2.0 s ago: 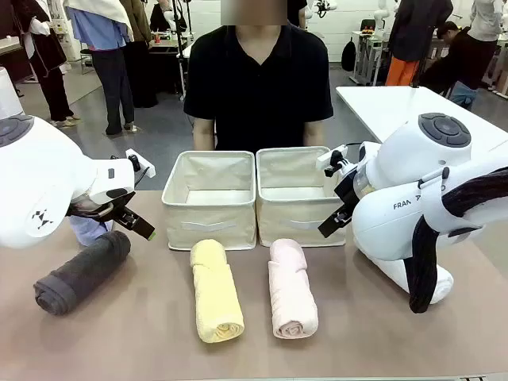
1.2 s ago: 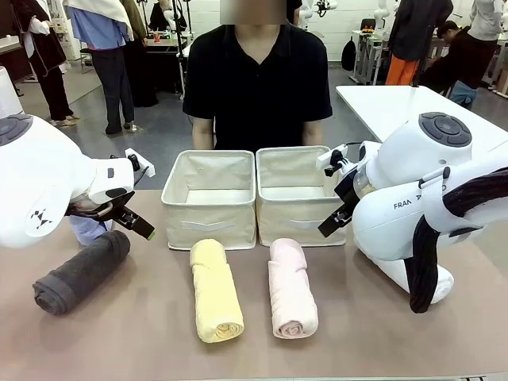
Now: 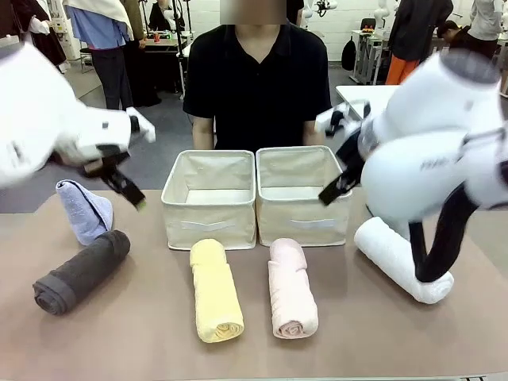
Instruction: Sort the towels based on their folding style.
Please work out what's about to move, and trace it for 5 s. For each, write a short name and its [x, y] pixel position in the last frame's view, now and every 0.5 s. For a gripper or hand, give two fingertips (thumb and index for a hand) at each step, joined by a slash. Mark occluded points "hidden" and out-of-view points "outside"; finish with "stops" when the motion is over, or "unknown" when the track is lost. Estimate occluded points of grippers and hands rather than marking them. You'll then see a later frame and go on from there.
hand on the right: outside outside outside outside outside outside outside outside outside [328, 130]/[340, 137] [379, 257]/[431, 260]
robot's left gripper: [143, 208]/[119, 187] [129, 115]/[103, 96] [129, 119]/[103, 99] [112, 110]/[95, 95] [12, 43]/[41, 46] outside/[7, 48] outside outside outside stops
robot's right gripper: [351, 183]/[323, 202] [380, 78]/[342, 97] [382, 81]/[343, 100] [380, 70]/[348, 80] outside [478, 47]/[505, 30] outside outside outside stops

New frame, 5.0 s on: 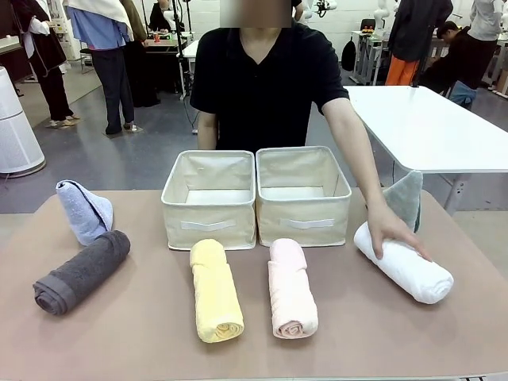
white rolled towel: [403, 260] [385, 201] [351, 127] [312, 157] [296, 178] [296, 183] stops
blue triangle-folded towel: [87, 212] [87, 212] [87, 212] [87, 212] [87, 212] [87, 212] [87, 212] [86, 213] [85, 214] [83, 209] [67, 179]
hand on the right: [379, 257]/[431, 260] [369, 203]/[415, 205] [347, 130]/[374, 135] [306, 152]/[305, 166] [286, 170]/[279, 189] [279, 176]/[280, 197] [269, 173]/[281, 198] [285, 140]/[290, 154] [293, 110]/[294, 117] [289, 107]/[287, 114] [295, 108]/[293, 116]
robot's left gripper: outside [8, 142]/outside [58, 197]/[40, 193] [61, 195]/[40, 187] [62, 197]/[40, 189] [76, 192]/[36, 188] [83, 203]/[42, 201] [77, 206]/[66, 206] [73, 206]/[70, 206] [75, 206]/[67, 207] [55, 160]/[46, 160]

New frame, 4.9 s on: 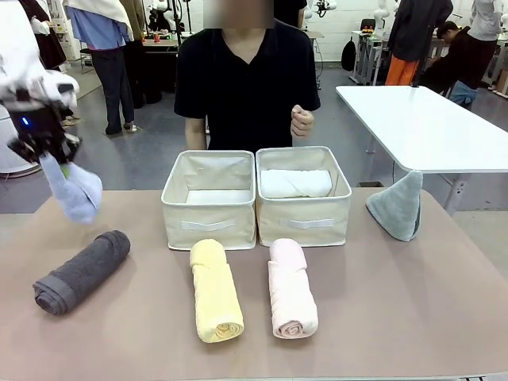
yellow rolled towel: [216, 291] [216, 291] [216, 291] [216, 291] [218, 292] [225, 169] [282, 138] [299, 170] [298, 193] stops
blue triangle-folded towel: [75, 189] [37, 141] [37, 143] [58, 150] hidden hidden [3, 151] [90, 145] [163, 139] [168, 138] [179, 149]
hand on the right: [295, 108]/[294, 115] [292, 110]/[291, 117] [230, 124]/[222, 130] [187, 228]/[191, 252] [194, 278]/[236, 302] [228, 166]/[235, 184] [284, 129]/[274, 150] [290, 158]/[286, 179] [285, 183]/[283, 201] [272, 194]/[286, 204] [286, 195]/[296, 204]
robot's left gripper: [65, 178]/[57, 178] [18, 124]/[8, 124] [20, 124]/[10, 124] [56, 135]/[48, 134] outside outside outside [60, 120]/[55, 115] [151, 119]/[149, 116] [152, 120]/[150, 116] [163, 132]/[163, 128]

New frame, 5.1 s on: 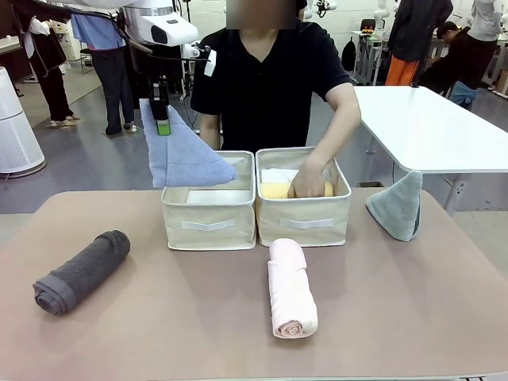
blue triangle-folded towel: [182, 152] [185, 165] [189, 178] [193, 190] [194, 200] stops
hand on the left: outside outside outside outside outside outside outside outside [251, 141]/[248, 149] [271, 158]/[270, 170] [298, 246]/[276, 270]
robot's left gripper: [167, 135]/[168, 131] [177, 140]/[178, 136] [182, 162]/[184, 158] [182, 179]/[183, 176] [185, 195]/[186, 191] [182, 204]/[190, 187] [184, 200]/[190, 185] [183, 199]/[191, 180] [151, 138]/[152, 120] outside outside

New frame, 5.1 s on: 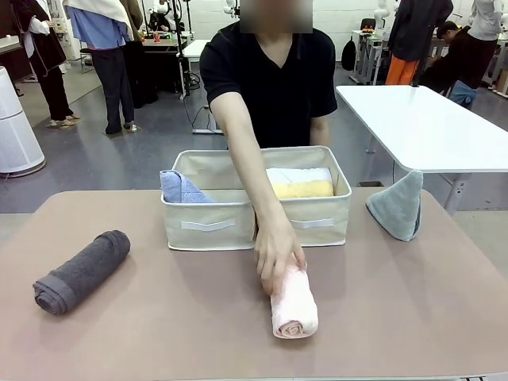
pink rolled towel: [291, 289] [289, 236] [292, 195] [301, 185] [301, 201] hidden hidden hidden hidden hidden hidden
hand on the left: [303, 268]/[276, 294] [293, 212]/[266, 256] [292, 174]/[283, 213] [301, 176]/[310, 197] [293, 199]/[305, 206] [287, 202]/[299, 208] [286, 191]/[293, 197] [290, 175]/[289, 185] [277, 160]/[271, 171] [237, 146]/[233, 156] [198, 133]/[195, 141]
robot's right gripper: outside outside outside outside outside outside outside outside outside/[495, 92] [460, 125]/[434, 126] [457, 129]/[431, 129]

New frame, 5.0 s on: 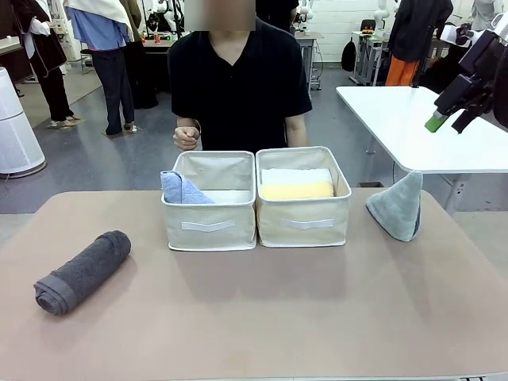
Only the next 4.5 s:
dark gray rolled towel: [82, 272] [82, 272] [82, 272] [82, 272] [82, 272] [82, 272] [82, 266] [84, 216] [130, 121] [238, 102]
gray-green triangle-folded towel: [398, 207] [398, 207] [398, 207] [398, 207] [398, 207] [398, 207] [398, 207] [402, 201] [424, 166] [448, 121]
hand on the left: [198, 133]/[195, 141] [205, 129]/[203, 137] [212, 126]/[210, 134] [205, 130]/[201, 138] [142, 176]/[125, 184] [97, 262]/[56, 264] [101, 268]/[58, 260] [100, 211]/[66, 206] [139, 113]/[125, 115] [230, 91]/[236, 97]
robot's right gripper: [457, 129]/[431, 129] [454, 139]/[425, 138] [443, 156]/[410, 154] [441, 165]/[404, 165] [432, 180]/[396, 180] [422, 197]/[400, 197] [419, 195]/[404, 195] [417, 194]/[409, 194] [448, 151]/[439, 151] [482, 99]/[471, 99]

